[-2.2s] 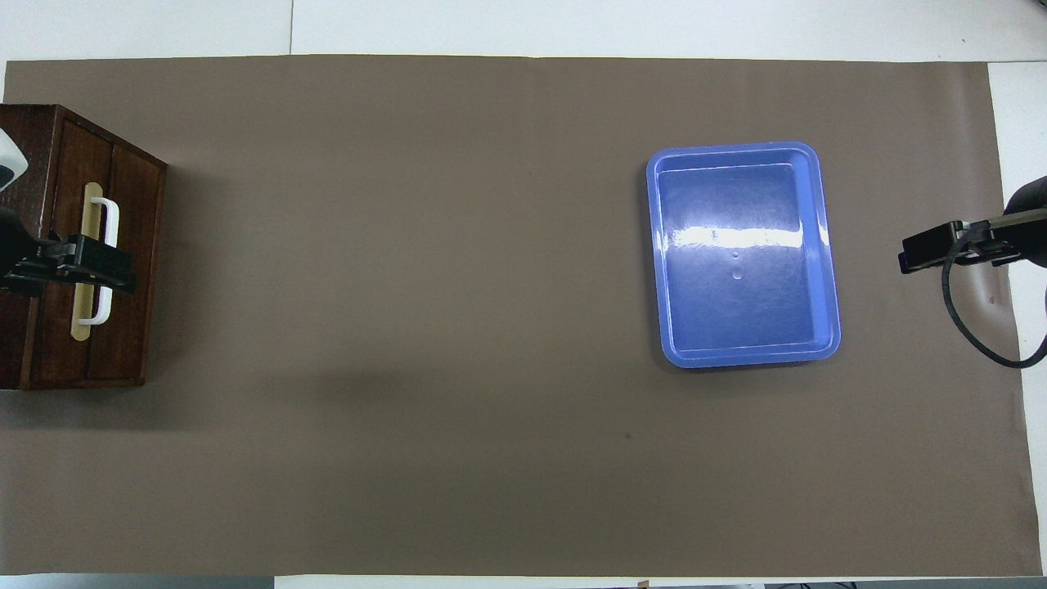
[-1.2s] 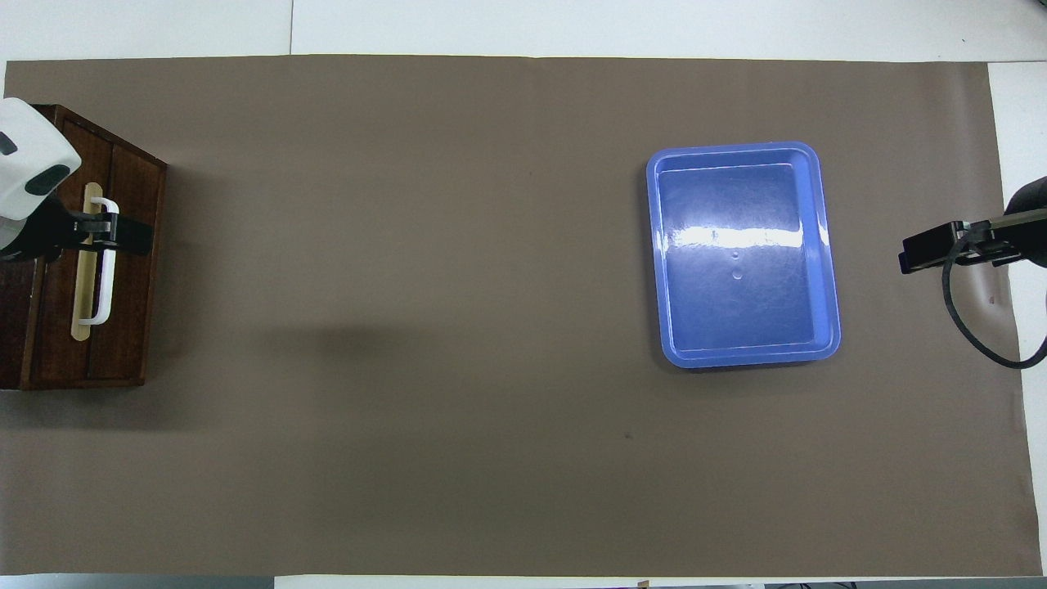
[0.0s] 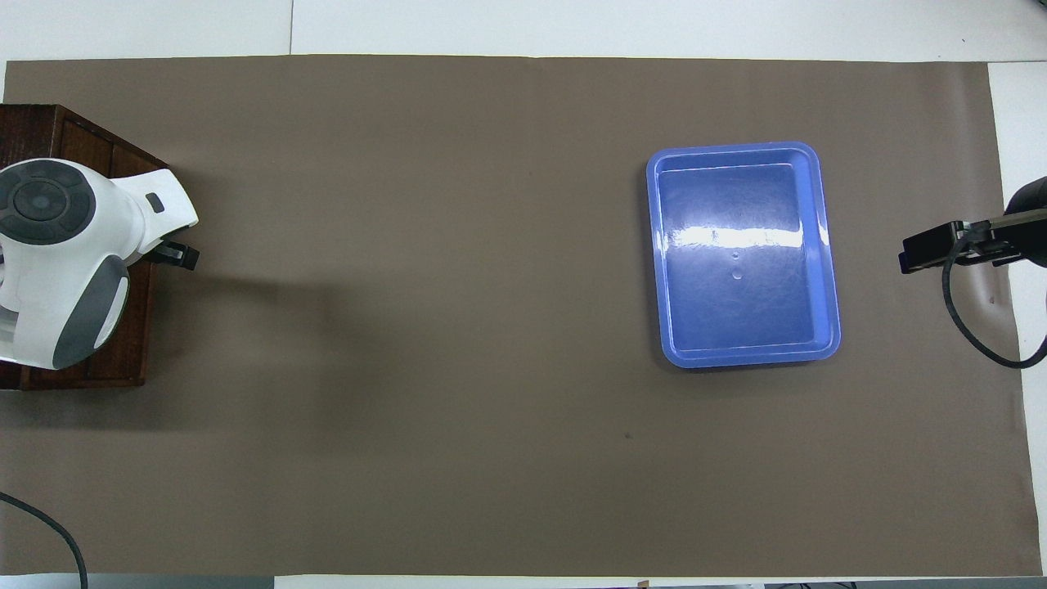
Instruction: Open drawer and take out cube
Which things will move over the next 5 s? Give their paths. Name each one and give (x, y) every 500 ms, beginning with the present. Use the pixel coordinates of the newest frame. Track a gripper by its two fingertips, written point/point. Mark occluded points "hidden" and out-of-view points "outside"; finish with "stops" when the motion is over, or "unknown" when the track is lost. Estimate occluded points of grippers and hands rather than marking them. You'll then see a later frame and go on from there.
wooden drawer with white handle: (43, 255) (71, 255) (110, 255) (124, 255) stops
yellow cube: hidden hidden hidden hidden hidden hidden (116, 276) (116, 276) (116, 276) (112, 273) (76, 259)
robot's left gripper: (173, 253)/(100, 233) (182, 249)/(110, 231) (267, 236)/(199, 228) (284, 239)/(217, 230) (276, 213)/(202, 210) (160, 188)/(79, 211) (107, 223)/(49, 275) (101, 232)/(60, 292) (109, 241)/(75, 302) (103, 248)/(86, 284) (68, 232)/(49, 271)
robot's right gripper: (994, 256)/(908, 262) (994, 256)/(908, 262) (994, 256)/(908, 262) (989, 257)/(905, 268) (922, 286)/(854, 317) (777, 317)/(734, 373) (631, 353)/(623, 430) (559, 336)/(576, 412) (508, 328)/(525, 403) (480, 329)/(495, 399) (459, 330)/(476, 400)

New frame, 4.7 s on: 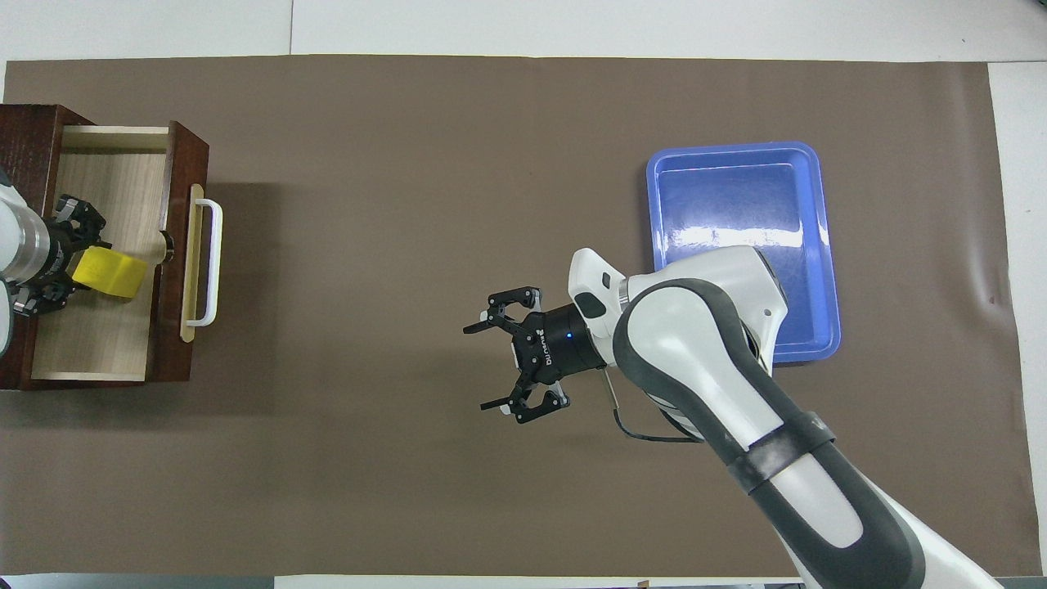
yellow cube: (110, 272) (61, 251) (139, 238) (296, 262) (337, 295) (360, 316) (368, 324) (373, 327) (376, 327) (375, 326) (365, 322)
robot's left gripper: (98, 244)/(81, 280) (43, 222)/(22, 263) (112, 207)/(100, 252) (267, 240)/(269, 283) (320, 280)/(321, 321) (331, 301)/(333, 342) (341, 307)/(343, 347) (347, 308)/(349, 349) (349, 310)/(350, 351) (348, 309)/(349, 350) (342, 302)/(344, 345)
robot's right gripper: (466, 333)/(483, 403) (459, 327)/(475, 397) (439, 322)/(449, 393) (407, 319)/(412, 391) (389, 308)/(390, 380) (380, 311)/(380, 383) (384, 292)/(380, 363) (380, 289)/(375, 361) (368, 307)/(366, 351) (367, 306)/(365, 350) (362, 300)/(360, 344)

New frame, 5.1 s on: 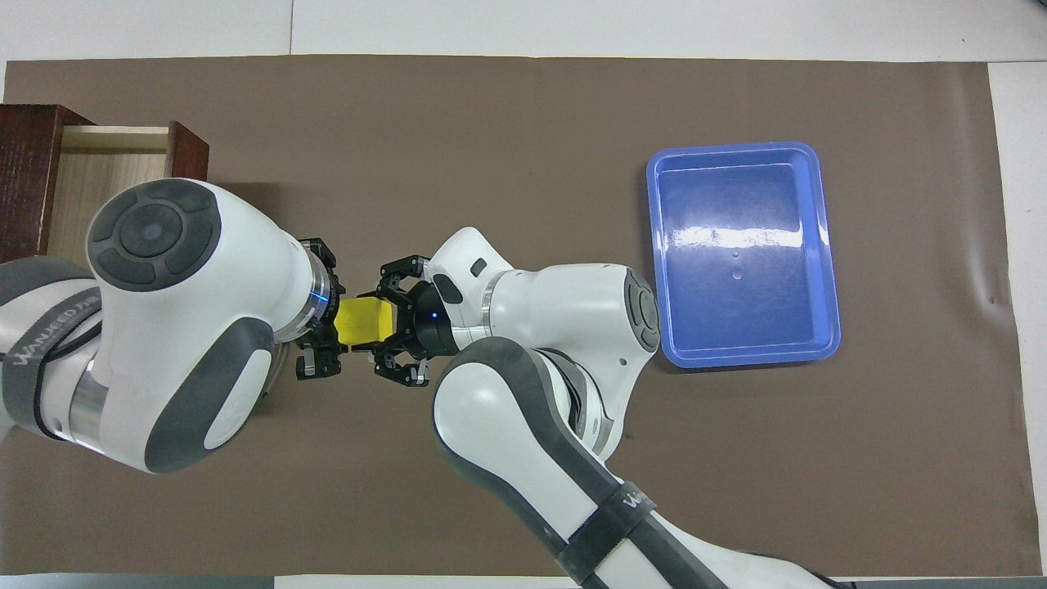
wooden drawer with white handle: (124, 255) (124, 255) (111, 255) (75, 255) (51, 255) stops
yellow cube: (363, 321) (365, 319) (439, 287) (563, 246) (667, 231) (712, 227) (718, 234) (728, 254) (742, 263) stops
robot's left gripper: (336, 293)/(339, 344) (246, 249)/(251, 323) (203, 223)/(210, 290) (146, 217)/(146, 284) (81, 223)/(84, 290) (79, 217)/(78, 285) (135, 192)/(115, 263) (136, 227)/(68, 277) (144, 255)/(60, 273) (142, 262)/(55, 275) (140, 266)/(53, 272)
robot's right gripper: (360, 299)/(358, 344) (362, 297)/(358, 342) (427, 262)/(426, 305) (551, 220)/(552, 261) (669, 212)/(668, 250) (708, 216)/(707, 253) (707, 220)/(708, 255) (717, 240)/(721, 275) (733, 245)/(736, 280) (737, 236)/(743, 293) (736, 219)/(741, 279)

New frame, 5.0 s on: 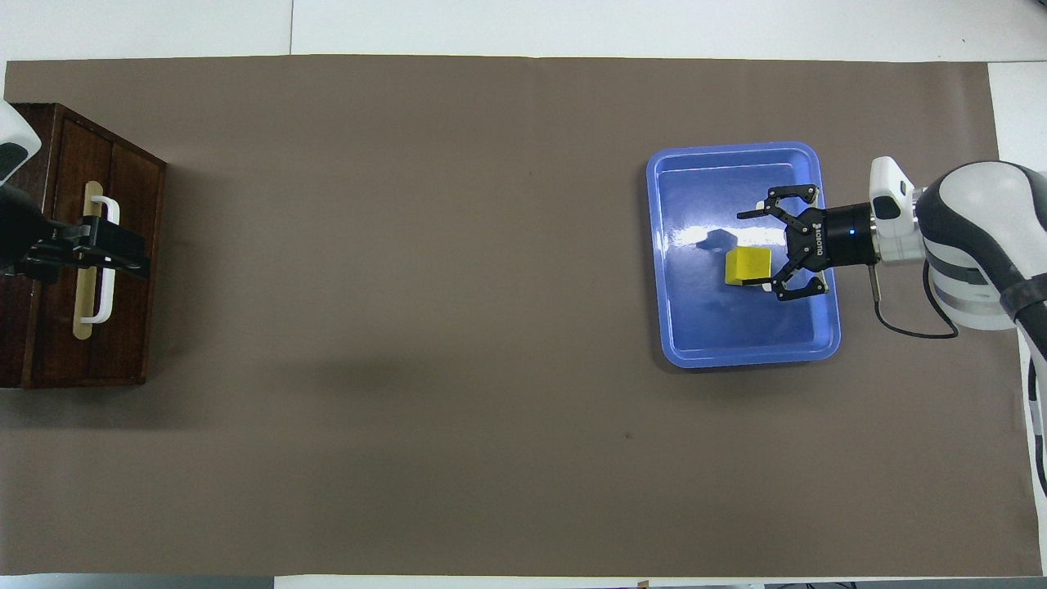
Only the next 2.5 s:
robot's right gripper: (737, 216)/(742, 277) (771, 204)/(769, 272) (845, 190)/(819, 257) (955, 262)/(881, 296) (996, 288)/(905, 297) (1001, 279)/(910, 285)

